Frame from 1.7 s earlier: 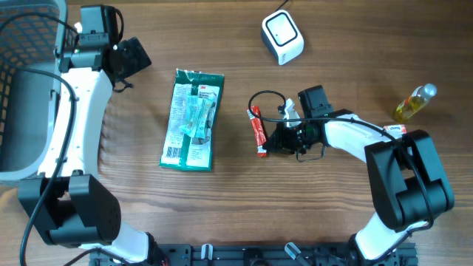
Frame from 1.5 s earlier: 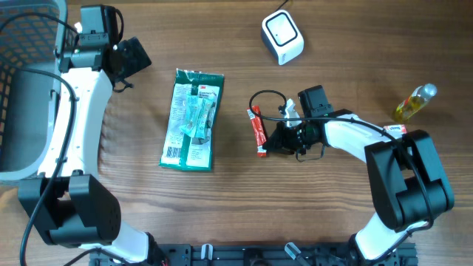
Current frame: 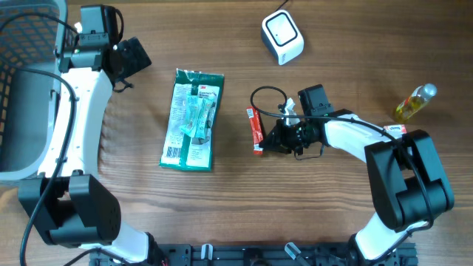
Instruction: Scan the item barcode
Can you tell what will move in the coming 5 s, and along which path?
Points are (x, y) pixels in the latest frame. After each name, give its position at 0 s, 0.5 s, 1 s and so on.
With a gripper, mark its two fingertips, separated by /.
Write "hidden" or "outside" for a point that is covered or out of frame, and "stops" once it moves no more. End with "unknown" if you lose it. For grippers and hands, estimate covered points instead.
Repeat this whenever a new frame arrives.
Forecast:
red stick sachet: (255, 130) (256, 131) (256, 131) (270, 107) (286, 75) (299, 46) (289, 33) (287, 37) (300, 44) (317, 66) hidden
robot's right gripper: (261, 146)/(261, 146) (262, 146)/(262, 146) (263, 147)/(263, 147) (264, 148)/(264, 148) (279, 134)/(280, 134) (312, 63)/(312, 63) (310, 40)/(310, 40) (312, 40)/(312, 40) (308, 55)/(308, 55) (330, 104)/(330, 103) (333, 136)/(333, 136)

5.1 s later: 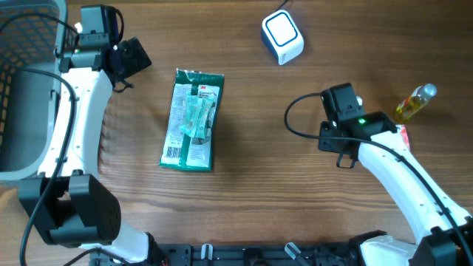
robot's left gripper: (107, 77)/(140, 58) (107, 77)/(140, 58) (107, 77)/(140, 58) (106, 76)/(140, 57) (117, 77)/(149, 58) (148, 98)/(159, 93) (171, 109)/(184, 104) (178, 115)/(188, 111) (184, 125)/(198, 120) (186, 128)/(199, 123) (192, 129)/(192, 129)
robot's right gripper: (337, 139)/(338, 139) (317, 132)/(334, 134) (259, 124)/(276, 129) (241, 127)/(271, 133) (247, 130)/(278, 137) (251, 129)/(282, 137) stops

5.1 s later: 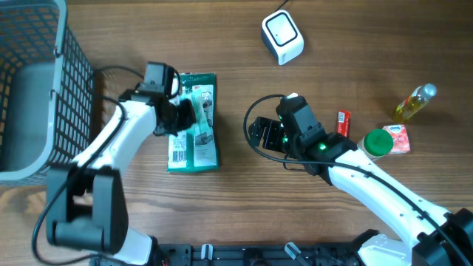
small teal packet: (194, 114) (238, 119) (252, 137) (250, 138) (248, 138) (246, 137) (245, 137) (247, 137) (246, 137) (247, 137) (250, 137)
green 3M glove package: (192, 123) (192, 123) (192, 123) (192, 123) (192, 123) (192, 123) (192, 123) (190, 122) (183, 121) (178, 120) (178, 120)
robot's left gripper: (191, 122)/(191, 122) (237, 130)/(237, 130) (244, 145)/(244, 145) (233, 145)/(248, 147) (240, 137)/(240, 137) (242, 146)/(242, 146) (238, 142)/(238, 142) (238, 137)/(238, 137) (213, 127)/(213, 127) (235, 130)/(235, 130) (248, 144)/(248, 144)
robot's right gripper: (251, 129)/(282, 136) (279, 130)/(296, 136) (285, 132)/(291, 134) (284, 126)/(286, 127) (260, 124)/(260, 124) (254, 125)/(254, 126) (249, 134)/(249, 134) (254, 138)/(254, 138) (254, 138)/(255, 138) (255, 127)/(256, 127) (260, 123)/(260, 123)

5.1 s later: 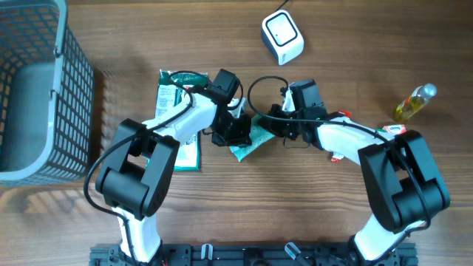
small teal packet: (251, 137) (251, 137) (248, 137) (247, 137) (248, 137) (248, 137) (246, 137) (251, 138) (260, 141) stops
robot's left gripper: (250, 145)/(250, 145) (249, 135)/(249, 135) (244, 131)/(245, 131) (230, 126)/(230, 126) (226, 133)/(226, 133) (222, 144)/(222, 144) (225, 130)/(225, 130) (224, 136)/(224, 136) (226, 135)/(226, 135) (233, 141)/(233, 141) (234, 140)/(234, 140)
robot's right gripper: (260, 122)/(261, 122) (260, 110)/(263, 112) (263, 134)/(263, 134) (263, 136)/(263, 136) (262, 135)/(263, 136) (259, 133)/(263, 136) (256, 132)/(264, 136) (256, 132)/(264, 136) (268, 123)/(294, 131) (270, 131)/(297, 139) (271, 134)/(298, 143)

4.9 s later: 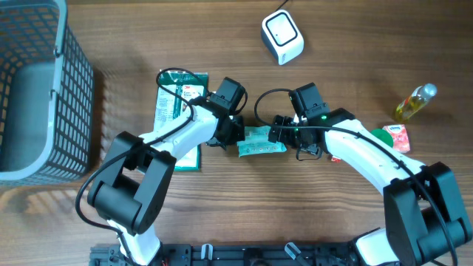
small teal packet: (261, 141) (261, 141) (262, 140) (262, 140) (261, 138) (261, 138) (261, 136) (263, 129) (271, 94) (279, 60) (281, 39)
robot's left gripper: (234, 140)/(234, 140) (234, 140)/(234, 140) (234, 140)/(235, 140) (237, 125)/(237, 125) (246, 130)/(246, 130) (246, 130)/(246, 130) (246, 130)/(246, 130) (231, 118)/(233, 117) (155, 80)/(167, 75) (142, 85)/(175, 72) (142, 85)/(175, 72)
robot's right gripper: (270, 134)/(297, 143) (271, 135)/(298, 144) (274, 132)/(301, 145) (269, 132)/(295, 147) (267, 139)/(289, 152) (269, 140)/(278, 146) (272, 136)/(273, 137) (271, 135)/(273, 136) (271, 134)/(273, 136) (284, 76)/(286, 75) (294, 26)/(297, 24)

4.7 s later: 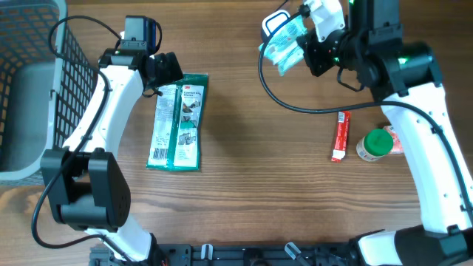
small teal packet: (284, 44) (279, 34) (274, 27) hidden (284, 133) (291, 138) (299, 145) (302, 150) (299, 146) stops
robot's right gripper: (301, 39)/(304, 37) (289, 14)/(291, 12) (272, 26)/(274, 24) (266, 36)/(267, 33) (295, 88)/(298, 87) (296, 139)/(299, 139) (293, 122)/(317, 117) (283, 151)/(284, 151) (306, 164)/(309, 164) (283, 144)/(283, 144) (289, 148)/(289, 148)

